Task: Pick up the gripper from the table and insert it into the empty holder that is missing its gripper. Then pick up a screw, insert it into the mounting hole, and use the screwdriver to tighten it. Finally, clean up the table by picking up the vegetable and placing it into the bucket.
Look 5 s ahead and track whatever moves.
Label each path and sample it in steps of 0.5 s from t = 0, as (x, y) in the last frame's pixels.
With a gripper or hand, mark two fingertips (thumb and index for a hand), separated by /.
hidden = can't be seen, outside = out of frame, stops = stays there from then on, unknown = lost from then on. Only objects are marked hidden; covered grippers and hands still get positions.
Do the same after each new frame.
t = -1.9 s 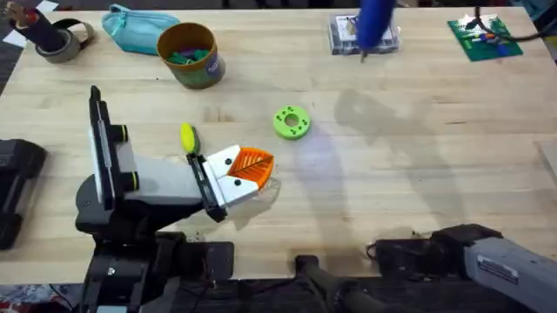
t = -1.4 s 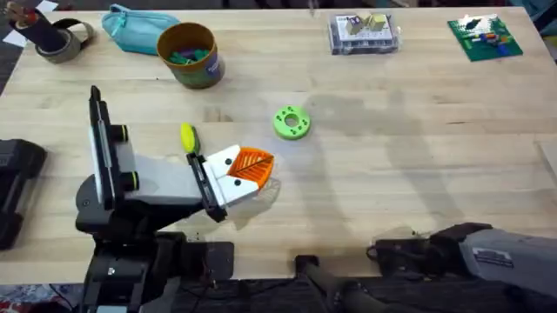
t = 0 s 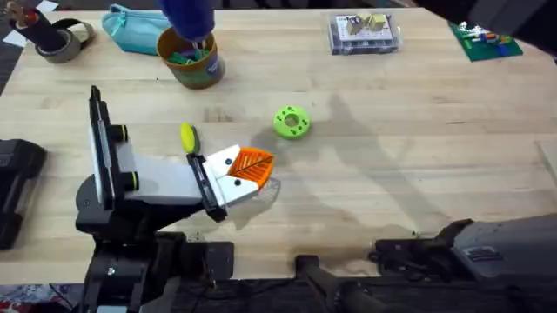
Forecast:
blue electric screwdriver: (187, 13) (183, 25) (183, 38) (187, 47) (192, 56) (188, 63) (184, 67) (186, 68) (189, 69) (191, 70) (193, 72)
right gripper: outside outside outside outside (160, 37)/(174, 4) (157, 51)/(171, 13) (156, 67)/(169, 23) (162, 71)/(174, 27) (168, 76)/(180, 31) (171, 79)/(183, 34) (173, 82)/(184, 37)

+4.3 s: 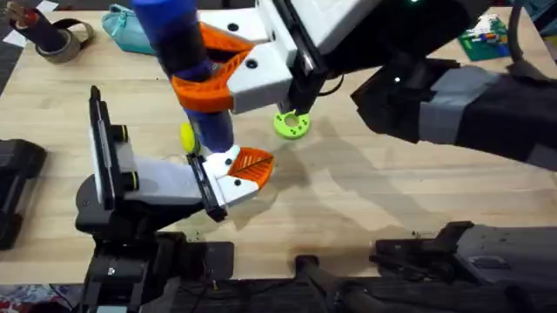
right gripper: (171, 78)/(183, 33) (171, 80)/(183, 35) (176, 85)/(186, 41) (177, 89)/(187, 44) (178, 91)/(188, 46) (178, 90)/(187, 45) (176, 89)/(186, 45) (176, 90)/(186, 46) (177, 91)/(186, 47) (177, 92)/(187, 48) (176, 83)/(186, 40)

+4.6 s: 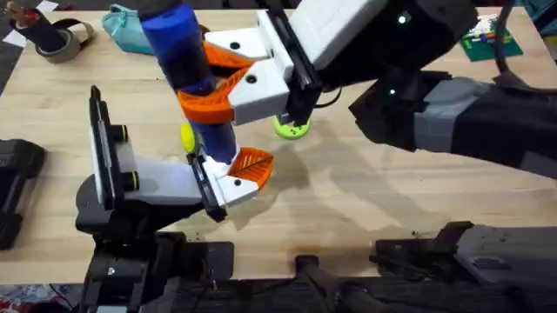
blue electric screwdriver: (195, 79) (194, 72) (193, 66) (193, 67) (192, 69) (192, 72) (190, 75) stops
right gripper: (178, 92)/(187, 48) (176, 81)/(186, 38) (174, 70)/(186, 27) (173, 73)/(184, 29) (173, 78)/(183, 34) (173, 82)/(184, 37) (173, 87)/(183, 41) (173, 90)/(183, 45) stops

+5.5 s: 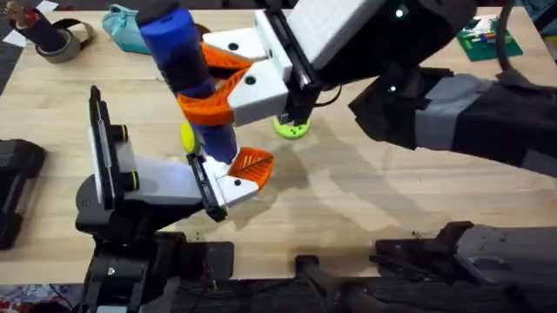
blue electric screwdriver: (194, 81) (194, 81) (195, 81) (196, 81) (199, 66) (207, 12) (296, 35) (346, 43) (364, 67) (363, 87) (362, 93)
right gripper: (177, 95)/(186, 50) (177, 95)/(186, 50) (178, 95)/(187, 50) (179, 93)/(189, 49) (181, 84)/(191, 45) outside (255, 2)/(265, 0) (321, 44)/(335, 31) (345, 73)/(356, 58) (344, 97)/(355, 77) (338, 105)/(354, 76)

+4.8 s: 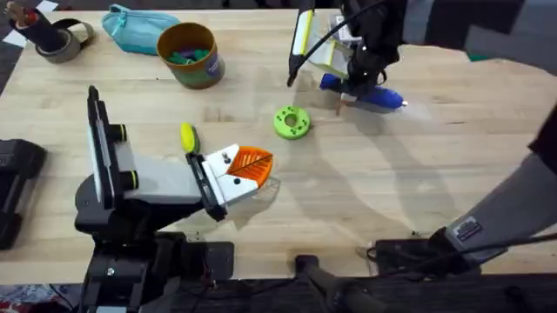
small dark screw: (226, 158) (218, 140) (188, 114) (125, 64) hidden hidden hidden hidden hidden hidden hidden
left gripper: (272, 153)/(272, 156) (262, 138)/(282, 171) (242, 105)/(280, 154) (185, 59)/(234, 77) (128, 88)/(170, 86) (138, 123)/(183, 113) (161, 148)/(208, 136) (172, 147)/(200, 140) stops
right gripper: (339, 105)/(355, 78) (336, 106)/(353, 72) (343, 71)/(357, 38) (395, 43)/(400, 16) (405, 103)/(407, 81) (404, 117)/(406, 95) stops

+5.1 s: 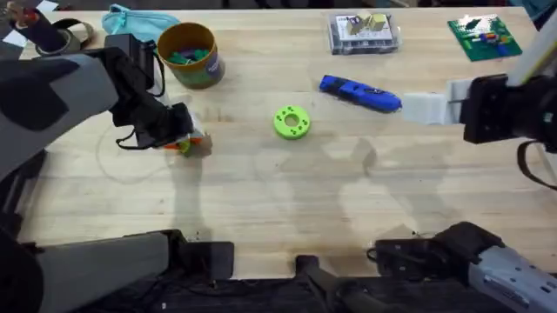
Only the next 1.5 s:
blue electric screwdriver: (360, 94) (360, 94) (360, 94) (354, 110)
left gripper: (173, 147)/(197, 141) (171, 139)/(197, 135) (164, 132)/(197, 128) (162, 116)/(196, 112)
right gripper: (404, 116)/(406, 94) (400, 113)/(409, 93) (406, 97)/(461, 93) (409, 97)/(460, 95)
human hand on the right: outside (366, 283)/(379, 263) (351, 100)/(374, 76) (346, 122)/(368, 104)

